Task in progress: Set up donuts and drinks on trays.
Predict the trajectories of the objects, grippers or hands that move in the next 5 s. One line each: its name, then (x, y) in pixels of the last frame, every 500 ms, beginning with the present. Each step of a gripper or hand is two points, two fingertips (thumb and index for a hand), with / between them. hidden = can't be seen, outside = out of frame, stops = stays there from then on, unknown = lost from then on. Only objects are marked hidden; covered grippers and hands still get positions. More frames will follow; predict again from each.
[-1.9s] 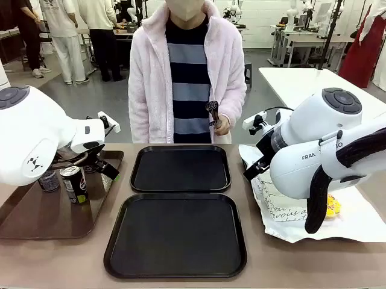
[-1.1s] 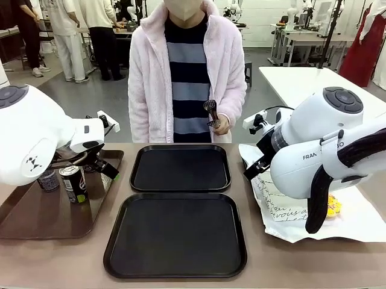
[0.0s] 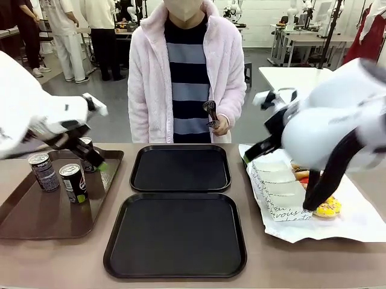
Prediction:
chocolate donut with white sprinkles: (306, 164) (306, 164) (306, 164) (306, 164) (306, 164) (306, 164) (306, 164) (306, 164) (303, 155) (300, 128) (282, 121)
metal serving tongs: (213, 116) (213, 116) (213, 116) (213, 115) (213, 116) (219, 119) (300, 126) (329, 134) (329, 126) (299, 124) (276, 125)
hand on the left: outside outside outside outside outside outside outside outside (146, 143)/(141, 146) (195, 135)/(199, 141) (244, 149)/(246, 159)
hand on the right: (215, 121)/(214, 129) (215, 121)/(214, 129) (215, 121)/(214, 129) (215, 120)/(214, 128) (215, 121)/(215, 129) (223, 123)/(223, 131) (305, 117)/(315, 123) (334, 138)/(340, 137) (331, 125)/(338, 131) (293, 123)/(300, 129) (269, 122)/(275, 131)
robot's left gripper: (104, 168)/(85, 155) (18, 141)/(15, 145) outside (5, 107)/(14, 133) (15, 119)/(14, 142) (13, 126)/(8, 147) (14, 126)/(9, 147) (14, 126)/(9, 147) (14, 126)/(9, 147) (16, 126)/(10, 146) (24, 137)/(0, 138)
robot's right gripper: (269, 152)/(246, 161) (341, 106)/(336, 90) outside outside outside outside outside stops

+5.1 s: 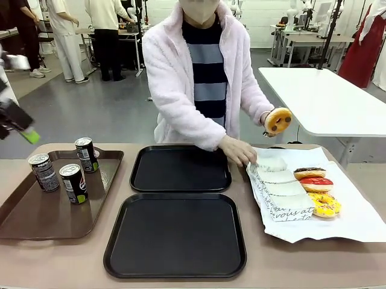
black Pepsi can: (74, 184) (74, 184) (74, 184) (74, 184) (74, 184) (74, 184) (74, 184) (71, 185) (70, 179) (48, 157) (39, 152)
chocolate donut with white sprinkles: (278, 120) (251, 112) (195, 116) (176, 132) (189, 151) (206, 168) stops
white paper box with lettering: (269, 166) (194, 135) (174, 139) (175, 144) (190, 159) (206, 174) stops
metal serving tongs: (272, 125) (254, 120) (214, 121) (205, 121) (227, 107) (234, 111) (220, 114) (214, 113) (220, 114) (257, 121) (322, 143)
hand on the left: (254, 154)/(255, 163) (182, 132)/(183, 143) (161, 129)/(161, 140) (162, 131)/(161, 142) (176, 149)/(176, 159) (180, 158)/(179, 166) (147, 135)/(144, 140) (144, 127)/(144, 132) (147, 125)/(147, 130) (153, 125)/(155, 130) (156, 124)/(156, 129)
hand on the right: (265, 122)/(270, 131) (253, 123)/(254, 131) (223, 120)/(225, 128) (214, 122)/(216, 127) (229, 115)/(229, 123) (229, 115)/(232, 122) (219, 120)/(221, 127) (211, 119)/(215, 126) (217, 117)/(220, 125) (253, 119)/(264, 129) (320, 135)/(338, 141)
robot's left gripper: (36, 142)/(10, 138) (75, 161)/(46, 152) (69, 155)/(39, 147) (69, 162)/(39, 158) (79, 167)/(49, 166) (86, 173)/(54, 174) (84, 176)/(59, 177) (81, 177)/(62, 177) (80, 176)/(61, 176) (61, 144)/(39, 143) (54, 142)/(32, 141)

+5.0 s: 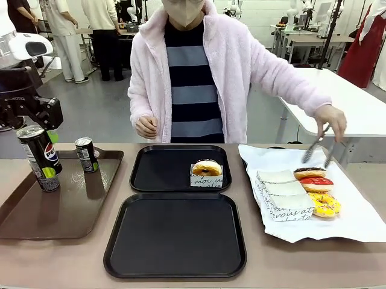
black Pepsi can: (39, 152) (78, 143) (124, 142) (122, 155) (89, 169) (83, 171) (104, 163) (144, 155) (105, 168) (66, 172) (71, 172)
chocolate glazed donut: (310, 174) (307, 172) (303, 149) (292, 123) (267, 114) (226, 104) (185, 107) (180, 120) (195, 145) (203, 221) (203, 245)
white paper box with lettering: (276, 181) (276, 181) (276, 181) (276, 180) (253, 170) (196, 144) (176, 131) (181, 128) (199, 157) (205, 233) (206, 250)
metal serving tongs: (322, 143) (323, 149) (309, 139) (287, 124) (267, 119) (237, 110) (211, 107) (210, 105) (230, 97) (244, 100) (239, 102)
hand on the left: (156, 124)/(156, 129) (161, 126)/(162, 131) (205, 139)/(204, 147) (254, 163)/(251, 173) (240, 159)/(238, 169) (183, 132)/(184, 142) (161, 119)/(164, 129) (166, 119)/(169, 127) (180, 148)/(182, 159) (189, 207)/(187, 226) (180, 197)/(176, 210)
hand on the right: (320, 135)/(338, 141) (320, 142)/(334, 148) (303, 134)/(315, 140) (280, 122)/(287, 129) (264, 119)/(269, 126) (245, 114)/(246, 122) (221, 109)/(224, 115) (218, 106)/(222, 110) (234, 106)/(233, 112) (242, 103)/(244, 112) (237, 106)/(239, 114)
robot's left gripper: (54, 142)/(32, 141) (80, 134)/(59, 136) (142, 128)/(124, 130) (141, 149)/(122, 148) (94, 161)/(73, 159) (95, 162)/(73, 160) (116, 153)/(96, 152) (152, 146)/(135, 147) (128, 153)/(111, 153) (79, 160)/(61, 159) (80, 163)/(63, 162)

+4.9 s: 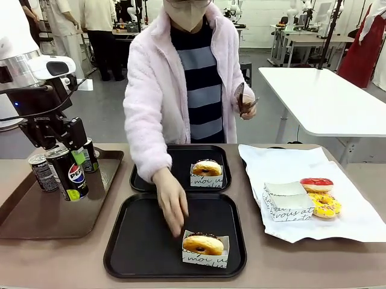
black Pepsi can: (67, 173) (87, 169) (128, 158) (142, 158) (147, 158) (145, 164) (147, 167) stops
red glazed donut: (316, 185) (316, 185) (316, 185) (316, 185) (316, 185) (316, 185) (315, 183) (308, 173) (280, 136) (267, 117) (271, 115)
metal serving tongs: (245, 101) (216, 105) (207, 107) (208, 112) (231, 120) (308, 138) (317, 150) (316, 156) (277, 136) (260, 125) (263, 123)
hand on the left: (188, 216)/(182, 230) (151, 121)/(154, 128) (147, 114)/(149, 119) outside outside (168, 109)/(169, 114) (175, 107)/(175, 112) (182, 106)/(182, 113) (191, 112)/(195, 119) (228, 126)/(233, 135) (256, 157)/(255, 166)
hand on the right: (241, 104)/(244, 113) (218, 113)/(220, 121) (209, 114)/(212, 122) (211, 116)/(214, 124) (231, 119)/(236, 129) (303, 131)/(322, 138) (311, 144)/(327, 150) (309, 152)/(322, 156) (269, 132)/(277, 139) (252, 123)/(258, 131) (254, 122)/(260, 129)
robot's left gripper: (80, 163)/(63, 162) (97, 159)/(79, 158) (150, 144)/(134, 142) (155, 152)/(140, 150) (156, 152)/(141, 150) (156, 159)/(141, 156) (160, 159)/(139, 155) (160, 152)/(135, 147) (152, 146)/(126, 141) (153, 147)/(127, 142) (79, 122)/(51, 118)

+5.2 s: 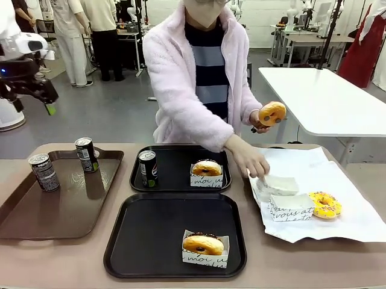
black Pepsi can: (44, 172) (44, 172) (44, 172) (44, 172) (44, 172) (44, 172) (44, 172) (43, 174) (39, 168) (25, 151) (29, 153)
red glazed donut: (272, 114) (253, 108) (198, 104) (197, 115) (196, 127) (203, 167) (208, 200) (208, 209) stops
white paper box with lettering: (279, 186) (204, 128) (178, 129) (186, 135) (195, 141) (206, 178) (210, 208) (209, 215) stops
metal serving tongs: (265, 123) (250, 118) (212, 109) (226, 110) (240, 110) (252, 113) (255, 114) (244, 115) (226, 115) (214, 114) (231, 121)
hand on the left: (268, 169)/(263, 178) (192, 116)/(194, 129) (165, 117)/(166, 127) (173, 125)/(174, 135) (180, 133)/(181, 143) (190, 163)/(193, 178) (196, 176)/(196, 193) (174, 146)/(173, 157) (142, 115)/(144, 123) (133, 111)/(135, 118) (137, 111)/(139, 118)
hand on the right: (255, 122)/(261, 128) (247, 122)/(250, 128) (223, 110)/(227, 117) (229, 112)/(233, 119) (235, 115)/(239, 121) (243, 117)/(247, 123) (244, 117)/(248, 124) (236, 118)/(240, 125) (221, 120)/(224, 126) (210, 118)/(213, 125) (225, 123)/(229, 130)
robot's left gripper: (53, 114)/(24, 112) (51, 113)/(23, 111) (54, 117)/(27, 115) (43, 146)/(16, 144) (52, 159)/(26, 157) (59, 165)/(32, 163) (59, 167)/(33, 165) (49, 171)/(39, 170) (47, 170)/(37, 169) (29, 144)/(10, 142) (23, 137)/(4, 136)

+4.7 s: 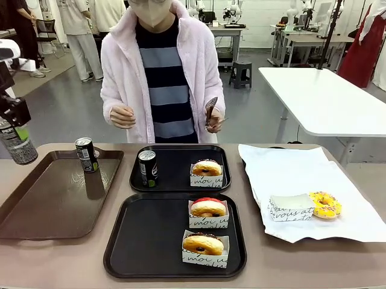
black Pepsi can: (16, 141) (38, 161) (59, 180) (78, 196) (87, 200) (99, 204) (125, 210) (146, 212) (150, 214) stops
yellow sprinkled donut: (323, 205) (323, 205) (323, 205) (323, 205) (323, 204) (322, 199) (307, 166) (280, 133) (279, 125) (279, 124) (267, 119)
white paper box with lettering: (291, 208) (291, 208) (291, 208) (291, 208) (290, 208) (289, 208) (289, 208) (289, 208) (288, 208) (287, 206) (223, 147)
metal serving tongs: (213, 114) (243, 126) (274, 139) (301, 153) (314, 168) (324, 177) (306, 152) (276, 128) (274, 122) (274, 122) (265, 119)
hand on the left: (133, 112)/(134, 119) (140, 111)/(141, 117) (146, 110)/(148, 116) (152, 109)/(153, 115) (150, 108)/(152, 115) (149, 108)/(150, 115) (160, 110)/(162, 117) (201, 121)/(203, 128) (267, 162)/(269, 173) (283, 194)/(285, 210) (210, 135)/(213, 146)
hand on the right: (209, 118)/(211, 125) (235, 126)/(241, 133) (262, 133)/(272, 140) (286, 143)/(299, 149) (300, 158)/(313, 160) (311, 167)/(323, 166) (295, 147)/(306, 146) (268, 125)/(278, 127) (265, 121)/(277, 124) (264, 120)/(277, 123) (255, 118)/(265, 123)
robot's left gripper: (24, 137)/(4, 135) (25, 138)/(5, 136) (53, 156)/(36, 152) (90, 201)/(76, 189) (103, 204)/(89, 192) (103, 205)/(89, 193) (140, 207)/(126, 198) (154, 216)/(139, 208) (158, 214)/(142, 206) (162, 214)/(138, 202) (165, 201)/(137, 189)

